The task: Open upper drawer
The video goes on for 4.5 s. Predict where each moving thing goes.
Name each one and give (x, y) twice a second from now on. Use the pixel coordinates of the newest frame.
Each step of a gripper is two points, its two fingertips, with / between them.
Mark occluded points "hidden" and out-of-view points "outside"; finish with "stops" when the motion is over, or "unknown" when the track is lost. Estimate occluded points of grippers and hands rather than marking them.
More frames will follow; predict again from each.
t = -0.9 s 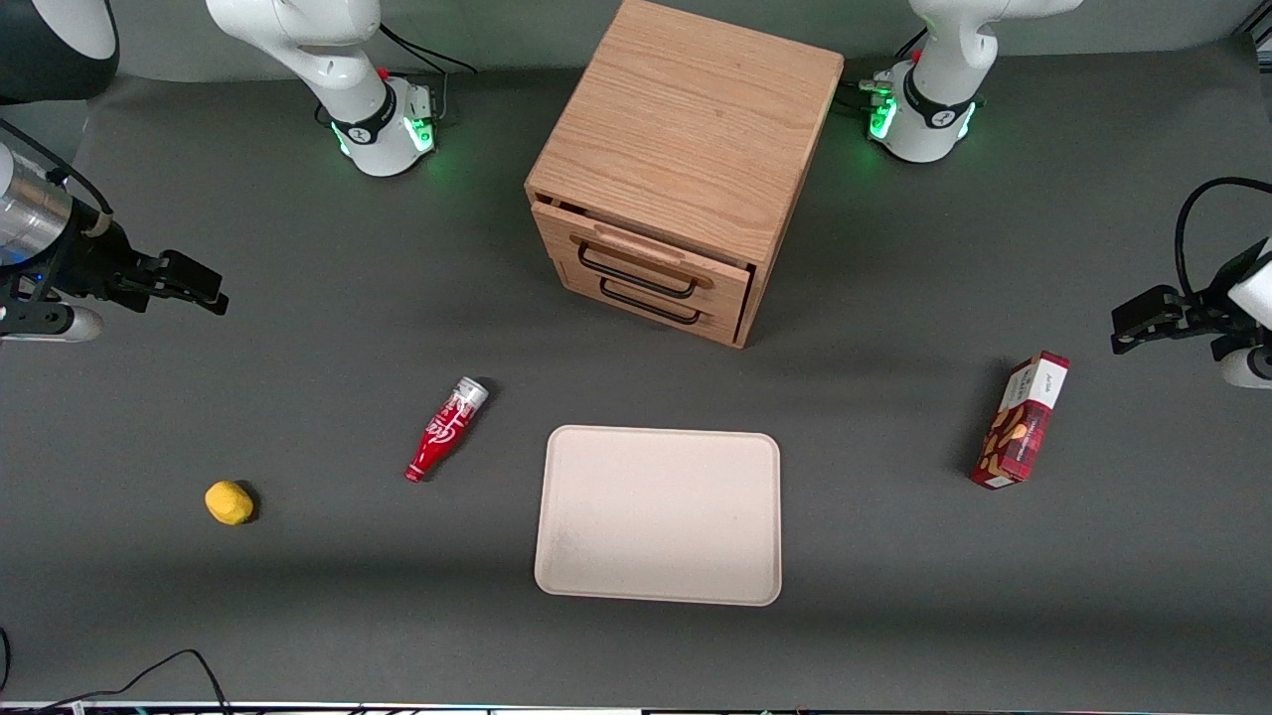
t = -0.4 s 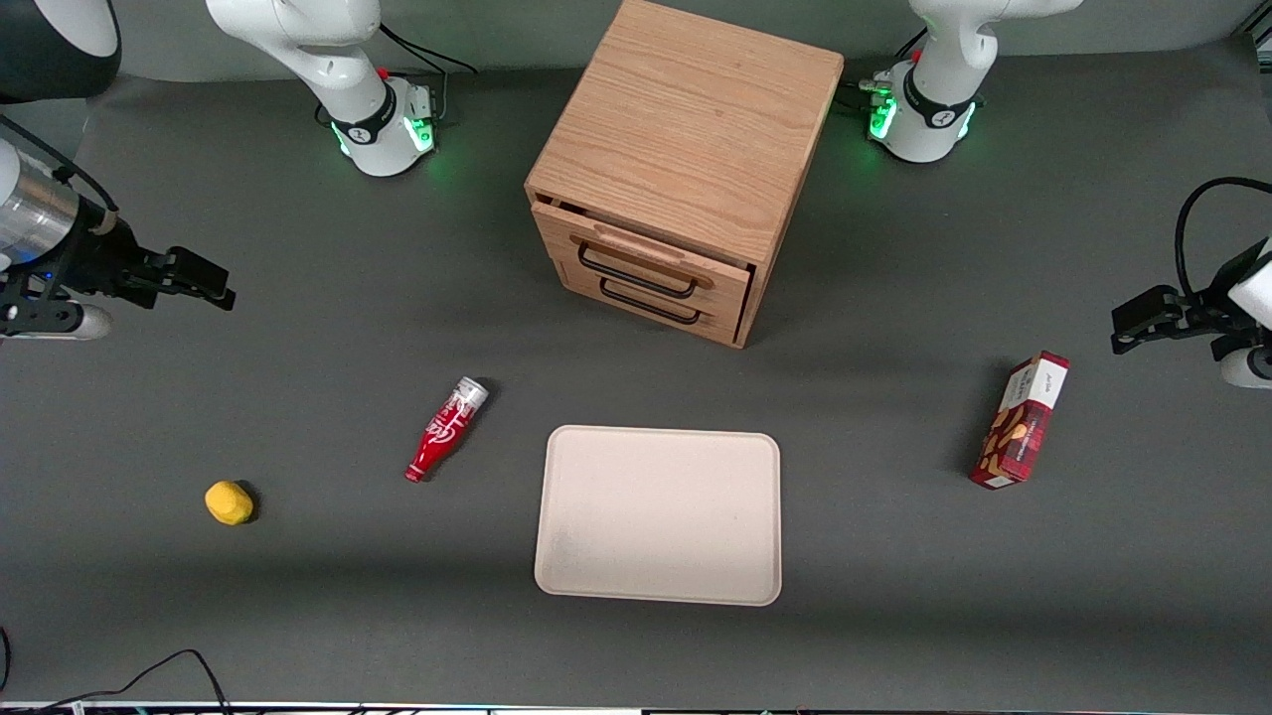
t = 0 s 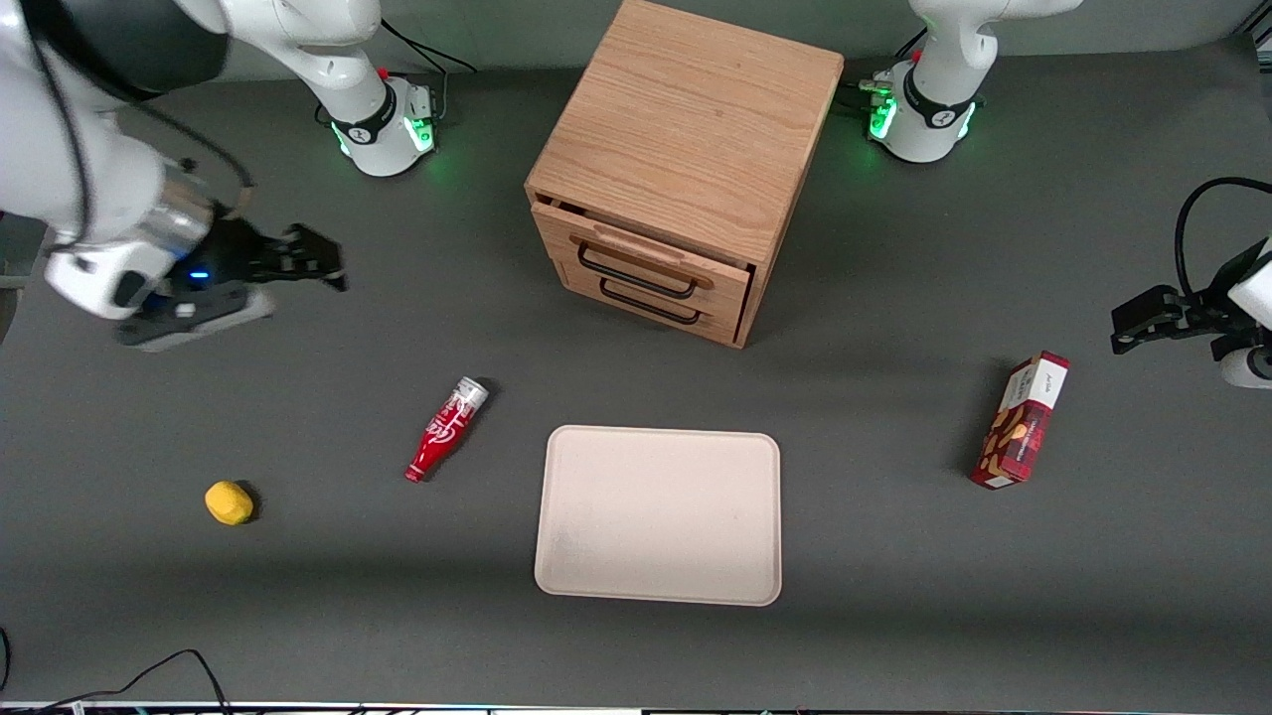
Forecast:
wooden upper drawer: (666, 183) (666, 183) (666, 183) (663, 191) (659, 200) (651, 223) (635, 263) (621, 299) (614, 318) (614, 318)
left gripper: (346, 284)/(338, 252) (542, 251)/(514, 227) (622, 252)/(598, 240) (630, 265)/(608, 254) (637, 278)/(616, 267) (626, 301)/(606, 291) (600, 336)/(580, 326) (572, 370)/(551, 360) (559, 387)/(537, 377) (562, 387)/(541, 377)

